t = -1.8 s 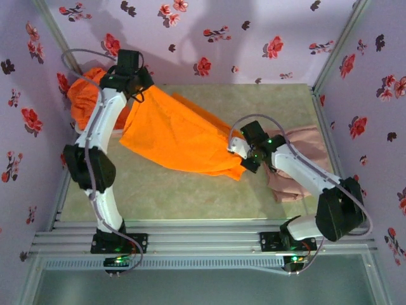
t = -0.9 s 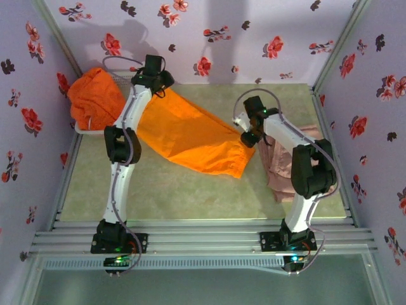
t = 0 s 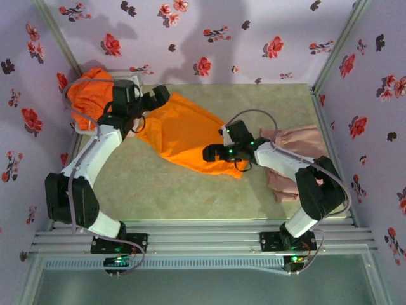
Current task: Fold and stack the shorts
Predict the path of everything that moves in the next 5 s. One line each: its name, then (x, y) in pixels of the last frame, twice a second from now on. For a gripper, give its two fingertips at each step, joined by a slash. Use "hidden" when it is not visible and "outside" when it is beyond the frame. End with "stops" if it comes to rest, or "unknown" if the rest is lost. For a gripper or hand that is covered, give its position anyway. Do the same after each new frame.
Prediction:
bright orange shorts: (193, 137) (197, 141) (201, 144) (201, 144) (202, 144) (202, 150) (196, 155) (192, 157) stops
robot's left gripper: (148, 99)/(166, 91) (149, 114)/(166, 105) (151, 135)/(166, 131) (153, 137)/(162, 134) (148, 146)/(148, 146) (141, 165)/(141, 165) (124, 182)/(130, 174) (125, 145)/(143, 136) (142, 138)/(157, 135) (146, 137)/(158, 135) (153, 134)/(153, 134)
robot's right gripper: (206, 155)/(224, 155) (216, 168)/(236, 168) (219, 163)/(240, 160) (218, 161)/(238, 158) (213, 153)/(233, 150) (185, 121)/(202, 117) (165, 153)/(180, 145) (184, 142)/(203, 131) (208, 153)/(228, 146) (214, 153)/(234, 147) (216, 155)/(237, 149)

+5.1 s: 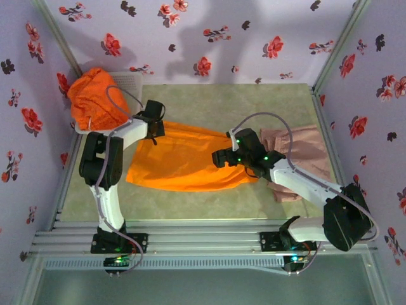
bright orange shorts: (192, 157) (186, 152) (185, 151) (185, 151) (186, 151) (188, 156) (190, 160) stops
robot's left gripper: (153, 131)/(153, 131) (155, 106)/(155, 106) (150, 108)/(162, 105) (158, 110)/(176, 104) (166, 146)/(182, 139) (158, 162)/(175, 154) (145, 154)/(163, 144) (158, 150)/(175, 141) (146, 149)/(163, 140) (153, 138)/(173, 132) (170, 165)/(189, 161)
robot's right gripper: (216, 155)/(237, 149) (218, 156)/(239, 150) (221, 156)/(242, 152) (235, 149)/(256, 151) (209, 156)/(228, 159) (207, 157)/(226, 159) (215, 161)/(234, 159) (214, 161)/(234, 159) (215, 162)/(234, 160) (219, 151)/(239, 150) (244, 151)/(265, 155)

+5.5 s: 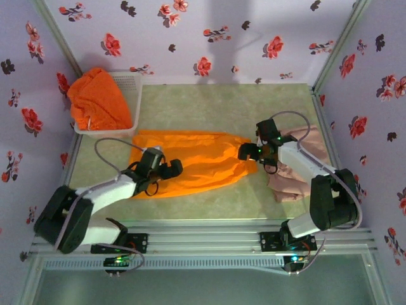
bright orange shorts: (188, 162) (188, 162) (188, 162) (188, 162) (188, 162) (188, 162) (188, 162) (188, 162) (192, 161) (200, 159) (221, 153)
robot's left gripper: (159, 170)/(178, 165) (124, 156)/(141, 148) (138, 152)/(146, 148) (144, 147)/(144, 147) (124, 135)/(147, 133) (148, 154)/(167, 147) (144, 155)/(163, 148) (149, 162)/(167, 156) (148, 162)/(166, 156) (142, 156)/(161, 150) (142, 155)/(160, 150)
robot's right gripper: (243, 156)/(263, 160) (228, 160)/(249, 161) (218, 161)/(239, 161) (219, 161)/(240, 160) (221, 163)/(241, 162) (224, 161)/(245, 161) (236, 155)/(256, 158) (238, 157)/(254, 160) (243, 160)/(248, 161) (250, 154)/(251, 154) (272, 125)/(273, 124)

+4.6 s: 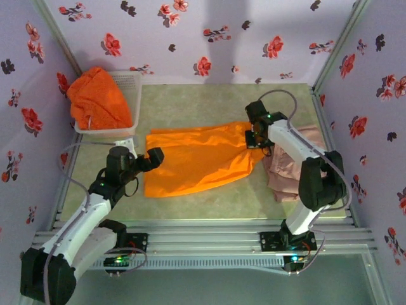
bright orange shorts: (202, 158) (228, 151) (220, 151) (217, 154) (216, 155) (216, 155) (216, 155) (213, 156) stops
robot's left gripper: (142, 155)/(160, 150) (142, 155)/(160, 150) (141, 158)/(159, 152) (142, 159)/(159, 153) (163, 141)/(179, 135) (188, 139)/(200, 136) (195, 140)/(195, 140) (192, 134)/(192, 134) (179, 149)/(181, 149) (177, 130)/(196, 126) (192, 161)/(207, 154)
robot's right gripper: (256, 145)/(257, 144) (269, 120)/(270, 120) (234, 130)/(235, 129) (182, 155)/(198, 149) (204, 143)/(225, 144) (213, 154)/(234, 155) (215, 155)/(236, 156) (218, 156)/(239, 157) (218, 160)/(239, 161) (228, 153)/(250, 154) (239, 148)/(260, 151)

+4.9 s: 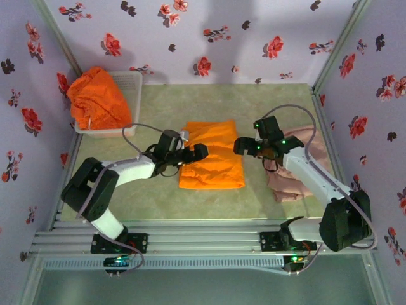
bright orange shorts: (212, 156) (212, 156) (212, 156) (212, 156) (212, 156) (216, 156) (244, 150) (272, 145) (288, 145) (294, 148) (298, 151)
robot's left gripper: (192, 158)/(207, 151) (191, 161)/(206, 155) (191, 161)/(206, 155) (191, 161)/(206, 155) (190, 161)/(204, 156) (175, 149)/(190, 146) (171, 152)/(187, 149) stops
robot's right gripper: (239, 147)/(260, 151) (232, 151)/(251, 155) (228, 151)/(241, 156) (227, 151)/(235, 155) (226, 154)/(227, 154) (234, 152)/(235, 152) (264, 138)/(265, 138) (281, 132)/(283, 131) (299, 127)/(300, 127) (310, 133)/(311, 133) (313, 136)/(330, 128)

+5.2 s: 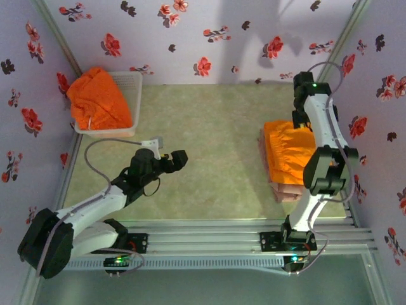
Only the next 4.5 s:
red-orange drawstring shorts: (98, 102) (98, 102) (98, 102) (98, 102) (98, 102) (97, 102) (116, 80) (153, 96) (173, 122) (180, 130)
robot's left gripper: (168, 155)/(185, 152) (147, 148)/(167, 143) (100, 115)/(123, 104) (93, 105)/(113, 93) (102, 112)/(120, 103) (109, 116)/(113, 115) (93, 61)/(93, 61) (145, 68)/(148, 67) (145, 116)/(164, 110) (151, 152)/(166, 146)
robot's right gripper: (305, 125)/(330, 121) (253, 132)/(272, 139) (254, 136)/(274, 140) (261, 142)/(282, 147) (259, 144)/(280, 149) (258, 145)/(278, 150) (257, 144)/(277, 149) (256, 143)/(276, 149) (244, 145)/(264, 147) (209, 157)/(230, 150)

